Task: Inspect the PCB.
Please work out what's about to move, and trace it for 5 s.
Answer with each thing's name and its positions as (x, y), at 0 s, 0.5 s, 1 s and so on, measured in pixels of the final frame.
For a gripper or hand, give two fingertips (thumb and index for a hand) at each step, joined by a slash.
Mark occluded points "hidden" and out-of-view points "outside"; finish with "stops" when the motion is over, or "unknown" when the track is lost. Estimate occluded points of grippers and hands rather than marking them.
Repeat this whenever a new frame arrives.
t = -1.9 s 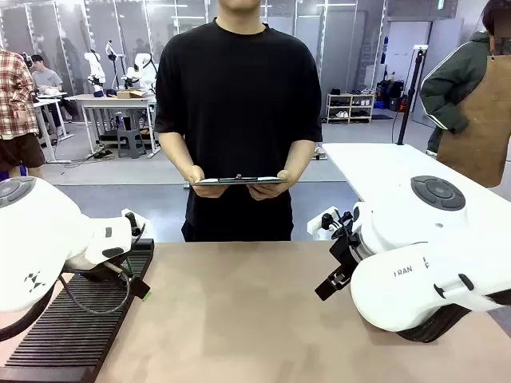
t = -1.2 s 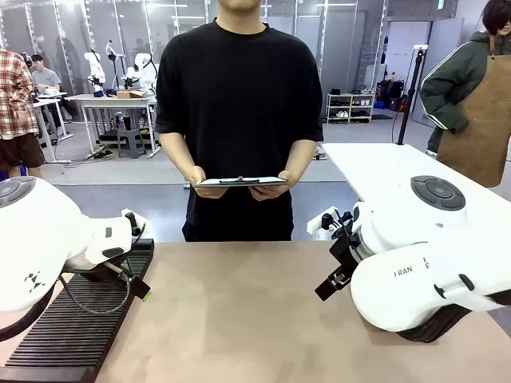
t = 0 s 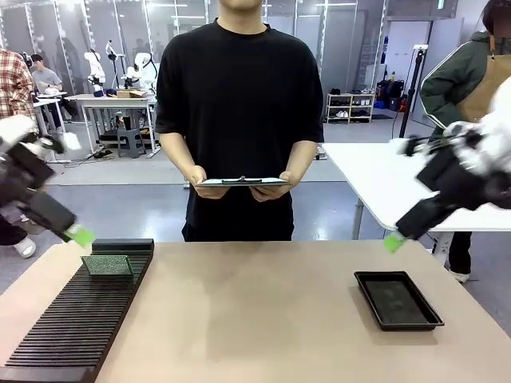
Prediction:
robot's left gripper: (90, 245)/(75, 239) outside outside outside outside outside outside/(33, 204) (3, 240)/(35, 202) (51, 252)/(75, 220) (77, 267)/(96, 240) (81, 270)/(99, 245)
robot's right gripper: (410, 239)/(387, 249) (490, 229)/(480, 224) outside stops

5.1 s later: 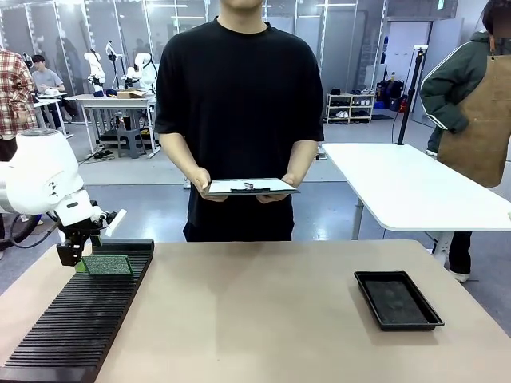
green circuit board: (107, 265) (107, 265) (107, 265) (105, 253) (100, 236) (100, 237) (107, 235) (123, 225) (142, 216) (151, 212) (152, 211)
clipboard with white paper: (250, 187) (247, 186) (247, 186) (248, 187) (247, 188) (245, 188) (243, 187) (242, 183) (239, 176) stops
dark red pen: (248, 185) (244, 184) (244, 184) (246, 185) (245, 187) (243, 187) (241, 185) (241, 181) (238, 171) stops
hand on the left: (204, 188)/(228, 195) (200, 187)/(226, 195) (201, 187)/(226, 195) (203, 187)/(226, 196) (202, 188)/(225, 197) (200, 188)/(223, 198) (203, 184)/(222, 196) (208, 178)/(221, 191) (204, 170)/(222, 182) (204, 168)/(220, 180) (206, 171)/(217, 182)
hand on the right: (286, 181)/(257, 195) (283, 180)/(255, 195) (284, 180)/(255, 195) (285, 181)/(256, 196) (285, 182)/(256, 197) (282, 182)/(255, 198) (275, 180)/(253, 196) (270, 176)/(255, 191) (269, 171)/(260, 182) stops
robot's left gripper: (81, 271)/(98, 248) (86, 275)/(96, 260) (92, 269)/(93, 267) (94, 263)/(94, 262) (81, 238)/(81, 237) (89, 257)/(89, 257) (86, 252)/(87, 252) (123, 238)/(123, 238) (144, 226)/(144, 227) (152, 221)/(152, 222) (152, 221)/(152, 222)

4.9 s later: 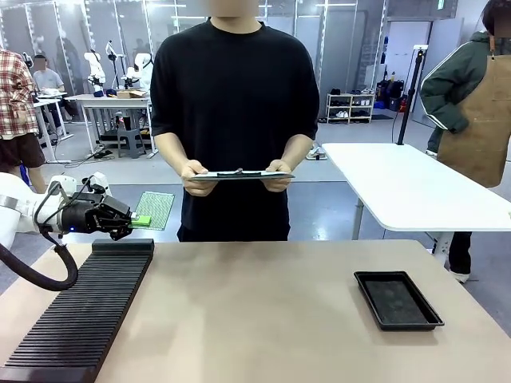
green circuit board: (152, 211) (152, 211) (152, 211) (152, 211) (152, 211) (157, 206) (170, 192) (183, 178) (202, 167) (232, 163) (263, 159)
clipboard with white paper: (240, 175) (242, 178) (258, 176) (257, 169) (259, 166) (262, 173) (262, 183) (263, 193) (262, 198) (259, 195) (257, 193)
dark red pen: (240, 170) (241, 176) (255, 172) (255, 164) (258, 161) (262, 170) (262, 181) (261, 192) (260, 198) (258, 195) (255, 193)
hand on the left: (206, 171)/(218, 181) (205, 173)/(213, 186) (141, 181)/(147, 191) (140, 192)/(150, 194) (143, 198)/(151, 197) (153, 192)/(154, 195) (163, 179)/(162, 183) (174, 165)/(171, 171) (191, 156)/(188, 163) (218, 155)/(218, 162) (245, 154)/(248, 161)
hand on the right: (267, 170)/(263, 180) (266, 172)/(265, 186) (279, 170)/(275, 181) (279, 165)/(275, 175) (280, 162)/(276, 173) (283, 164)/(279, 178) (286, 172)/(284, 184) (288, 180)/(290, 190) (289, 184)/(293, 193) (288, 182)/(292, 192) (286, 181)/(291, 191)
robot's left gripper: (152, 221)/(152, 222) (152, 221)/(152, 222) (152, 221)/(152, 222) (152, 221)/(152, 222) (152, 221)/(152, 222) (152, 221)/(152, 222) (151, 217)/(152, 226) (144, 209)/(149, 233) stops

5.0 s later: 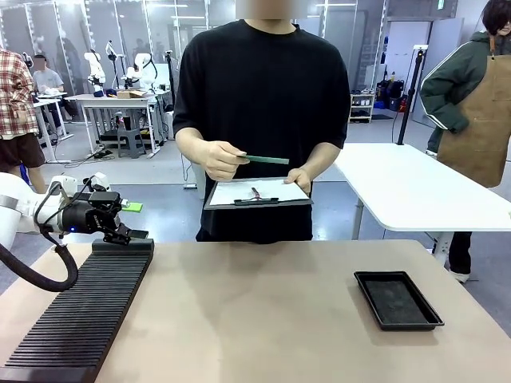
green circuit board: (263, 159) (262, 153) (256, 144) (267, 147) (282, 146) (318, 133) (302, 163) (286, 188) (292, 185) (301, 184) (307, 185)
clipboard with white paper: (257, 193) (254, 193) (248, 192) (254, 193) (262, 194) (285, 193) (278, 195) (270, 197) (276, 196) (283, 196) (287, 195)
dark red pen: (255, 193) (252, 193) (247, 193) (252, 194) (261, 194) (284, 193) (277, 195) (269, 197) (275, 196) (282, 196) (286, 195)
hand on the left: (245, 154)/(248, 161) (239, 148)/(248, 156) (239, 140)/(244, 146) (249, 142)/(252, 149) (264, 144)/(266, 151) (301, 147)/(300, 154) (291, 167)/(296, 170) (279, 181)/(287, 183) (284, 179)/(295, 181) (292, 177)/(304, 181) (298, 178)/(309, 181)
hand on the right: (286, 181)/(291, 191) (284, 181)/(291, 191) (281, 182)/(288, 192) (285, 182)/(291, 192) (293, 182)/(297, 192) (310, 181)/(314, 190) (306, 182)/(309, 193) (300, 184)/(302, 195) (302, 187)/(308, 196) (307, 185)/(313, 195) (310, 184)/(316, 195)
robot's left gripper: (143, 209)/(149, 234) (144, 210)/(149, 233) (124, 193)/(129, 219) (22, 158)/(29, 196) outside outside stops
robot's right gripper: outside outside outside outside outside outside outside outside outside outside (500, 230)/(495, 213)

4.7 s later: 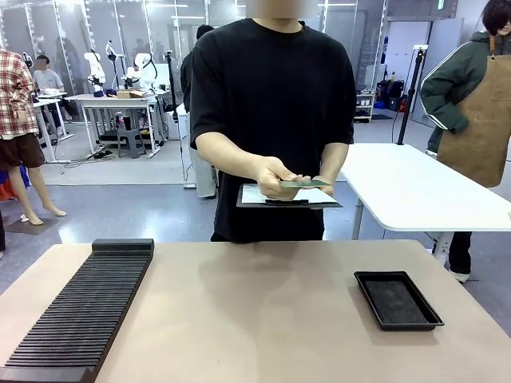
green circuit board: (305, 184) (308, 186) (311, 189) (313, 190) (311, 191) (310, 190) (309, 191) (308, 194) stops
hand on the left: (295, 177)/(307, 180) (299, 178)/(311, 182) (303, 180)/(313, 183) (305, 182)/(314, 184) (303, 182)/(312, 186) (301, 181)/(305, 193) (300, 182)/(299, 200) (300, 184)/(296, 204) (300, 185)/(295, 205) (299, 184)/(294, 204) (297, 173)/(295, 207)
robot's right gripper: outside (471, 221)/(464, 193) (386, 204)/(373, 160) (344, 215)/(333, 166) (310, 218)/(308, 166) (301, 214)/(300, 177) (297, 201)/(297, 191) (297, 204)/(297, 202) stops

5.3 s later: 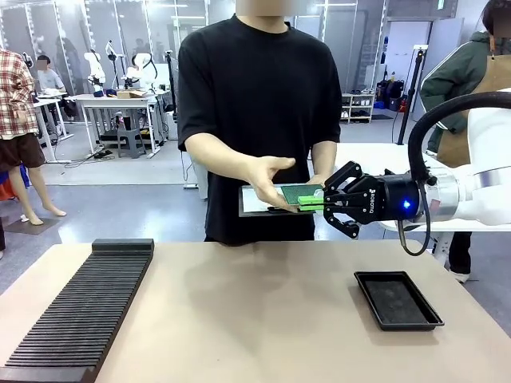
green circuit board: (307, 195) (307, 195) (307, 195) (309, 195) (371, 222) (410, 248) (403, 262) (395, 276) (387, 290) (390, 297) (391, 300)
clipboard with white paper: (284, 199) (279, 201) (277, 203) (268, 202) (248, 195) (259, 191) (258, 188) (258, 185) (267, 185) (285, 183) (290, 180)
dark red pen: (284, 200) (280, 202) (274, 205) (256, 203) (238, 189) (258, 158) (251, 156) (244, 155) (244, 153) (262, 154) (266, 153)
hand on the left: (294, 161)/(296, 211) (271, 164)/(285, 208) (271, 187)/(271, 198) (260, 203)/(253, 207) (242, 192)/(234, 195) (261, 156)/(263, 166) (254, 156)/(255, 166) (247, 156)/(246, 167) (248, 156)/(244, 166) (266, 156)/(262, 168) (270, 153)/(268, 165)
hand on the right: (304, 185)/(310, 196) (299, 184)/(305, 196) (297, 184)/(303, 197) (295, 185)/(297, 196) (281, 182)/(286, 191) (291, 180)/(294, 191) (287, 177)/(289, 189) (283, 174)/(285, 187) (287, 175)/(288, 189) (303, 173)/(302, 188) (305, 170)/(303, 184)
robot's right gripper: (298, 204)/(298, 203) (298, 204)/(298, 203) (298, 204)/(298, 203) (301, 207)/(301, 205) (368, 246)/(367, 245) (406, 273)/(406, 273) (394, 298)/(393, 297) (390, 302)/(390, 301) (395, 311)/(379, 304) (407, 309)/(385, 300) (429, 303)/(391, 290)

